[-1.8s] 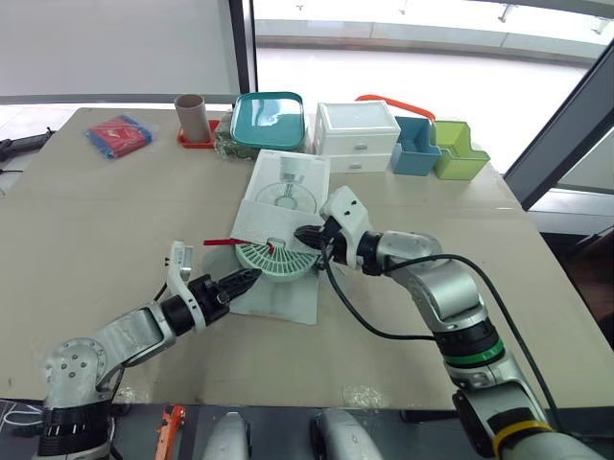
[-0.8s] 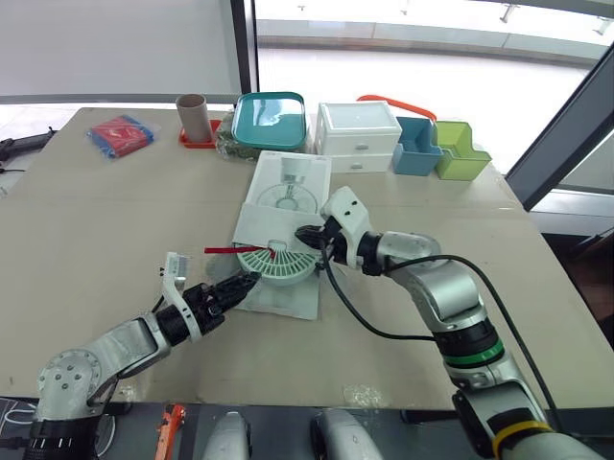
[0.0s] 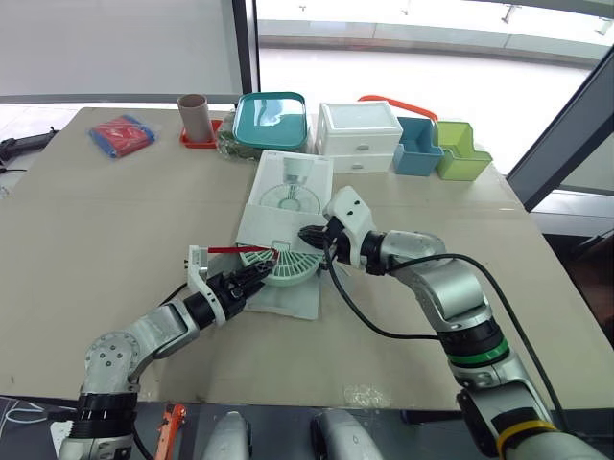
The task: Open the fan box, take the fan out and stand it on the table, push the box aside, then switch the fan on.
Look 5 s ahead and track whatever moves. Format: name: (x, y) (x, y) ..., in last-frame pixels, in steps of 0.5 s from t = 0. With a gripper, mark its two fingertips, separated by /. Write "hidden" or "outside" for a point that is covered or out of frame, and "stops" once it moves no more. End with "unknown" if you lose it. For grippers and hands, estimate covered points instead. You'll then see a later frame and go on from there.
mint green desk fan: (283, 234) (281, 238) (279, 243) (275, 259) (266, 282) (258, 294) (252, 297) (248, 298) stops
left gripper: (274, 262)/(265, 280) (271, 268)/(263, 284) (268, 276)/(260, 290) (263, 294)/(254, 307) (252, 323)/(243, 335) (242, 335)/(234, 346) (200, 336)/(204, 345) (166, 299)/(181, 322) (159, 257)/(173, 300) (181, 291)/(173, 326) (196, 286)/(188, 317)
right gripper: (298, 232)/(298, 236) (298, 230)/(298, 234) (297, 228)/(297, 232) (296, 226)/(296, 230) (295, 226)/(295, 230) (294, 225)/(294, 228) (291, 224)/(291, 228) (287, 224)/(287, 228) (283, 223)/(283, 227) stops

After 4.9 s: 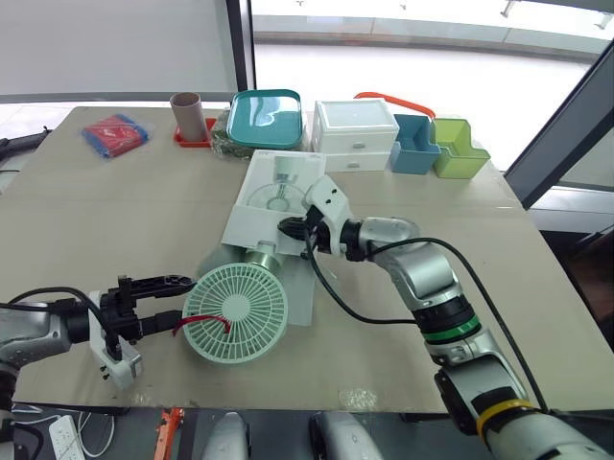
mint green desk fan: (244, 298) (247, 297) (248, 296) (248, 296) (249, 298) (253, 308) (259, 323) (264, 336) (268, 314) (266, 302) (259, 304)
left gripper: (197, 283)/(188, 316) (195, 300)/(189, 319) (196, 300)/(189, 310) (202, 291)/(193, 304) (214, 296)/(202, 307) (219, 308)/(206, 322) (222, 324)/(206, 345) (226, 334)/(209, 361) (229, 304)/(218, 337) (226, 288)/(225, 327) (215, 292)/(223, 329)

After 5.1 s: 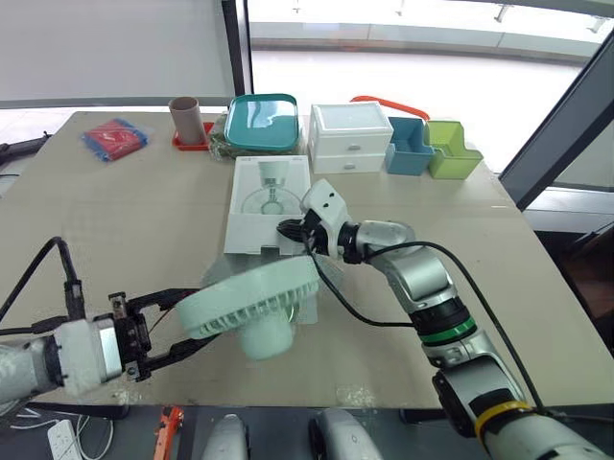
mint green desk fan: (257, 305) (238, 275) (183, 217) (129, 159) (86, 150) (69, 196) (67, 208) (73, 206) (86, 199) stops
left gripper: (213, 292)/(223, 330) (178, 273)/(207, 310) (122, 230)/(157, 254) (67, 187)/(108, 198) (26, 184)/(69, 187) (17, 227)/(58, 228) (22, 238)/(67, 240) (22, 232)/(77, 236) (27, 221)/(87, 227) (78, 208)/(132, 228) (129, 195)/(176, 229)
right gripper: (277, 225)/(277, 229) (273, 224)/(273, 228) (272, 224)/(272, 228) (270, 224)/(270, 227) (269, 223)/(269, 227) (265, 224)/(265, 228) (261, 225)/(261, 229) (261, 225)/(261, 229) (261, 224)/(261, 228) (264, 216)/(263, 221) (267, 209)/(265, 215)

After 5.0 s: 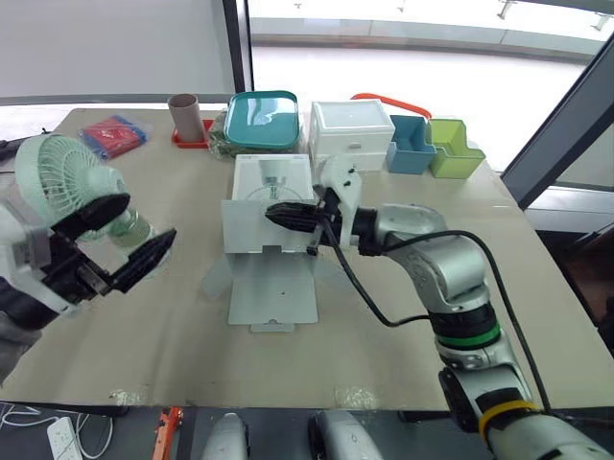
white cardboard fan box: (272, 227) (275, 227) (276, 227) (274, 227) (275, 227) (281, 228) (320, 242) (381, 260) (414, 259) (431, 248) (439, 243)
left gripper: (129, 195)/(176, 229) (153, 217)/(193, 251) (179, 233)/(213, 269) (206, 237)/(233, 277) (215, 251)/(239, 295) (223, 254)/(245, 298) (240, 253)/(258, 296) (253, 253)/(269, 297) (255, 252)/(271, 296) (256, 250)/(271, 295) (255, 247)/(270, 291)
right gripper: (267, 209)/(265, 215) (285, 221)/(276, 249) (315, 231)/(297, 275) (352, 239)/(328, 274) (336, 254)/(319, 279) (334, 260)/(328, 267) (383, 261)/(379, 265) (437, 260)/(434, 264) (463, 254)/(460, 258) (478, 250)/(475, 255) (465, 238)/(456, 251)

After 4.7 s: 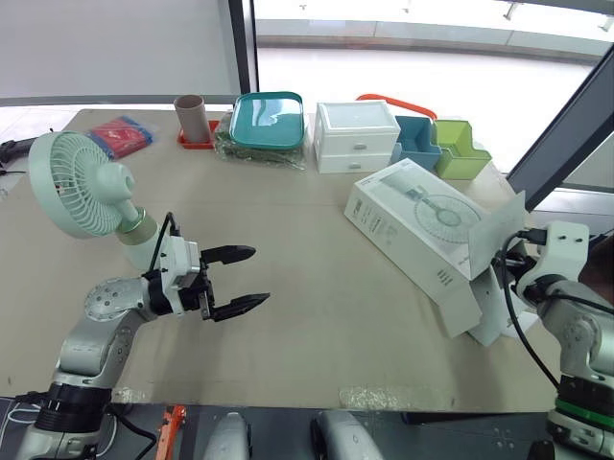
left gripper: (256, 249)/(271, 294) (255, 245)/(270, 289) (253, 242)/(270, 284) (249, 237)/(269, 279) (215, 232)/(249, 271) (114, 228)/(171, 247) (33, 218)/(104, 220) (13, 224)/(77, 214) (52, 202)/(112, 196) (59, 206)/(117, 201) (67, 205)/(103, 199)
right gripper: (484, 249)/(481, 255) (453, 231)/(440, 249) (423, 212)/(400, 243) (388, 201)/(358, 240) (338, 215)/(314, 248) (310, 217)/(290, 248) (299, 213)/(281, 244) (295, 207)/(278, 243) (295, 210)/(277, 247) (294, 215)/(278, 252) (296, 221)/(280, 259)

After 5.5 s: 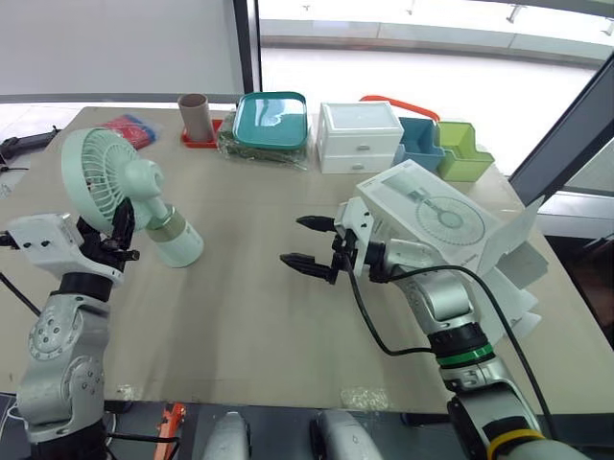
mint green desk fan: (129, 195) (183, 185) (229, 178) (235, 179) (236, 177) (235, 178) (234, 179) (233, 183) (240, 184) (261, 185) (275, 186)
left gripper: (92, 204)/(128, 197) (146, 194)/(182, 189) (191, 186)/(227, 182) (197, 185)/(235, 183) (198, 184)/(237, 182) (198, 185)/(236, 184) (197, 186)/(235, 185) (196, 187)/(250, 196) (177, 179)/(224, 201) (157, 190)/(197, 212) (146, 200)/(181, 219)
right gripper: (296, 219)/(279, 257) (299, 205)/(279, 241) (296, 193)/(274, 228) (274, 189)/(250, 223) (264, 186)/(241, 217) (260, 191)/(245, 209) (256, 194)/(247, 204) (255, 197)/(247, 208) (261, 197)/(253, 207) (280, 201)/(271, 213) (293, 205)/(284, 218)

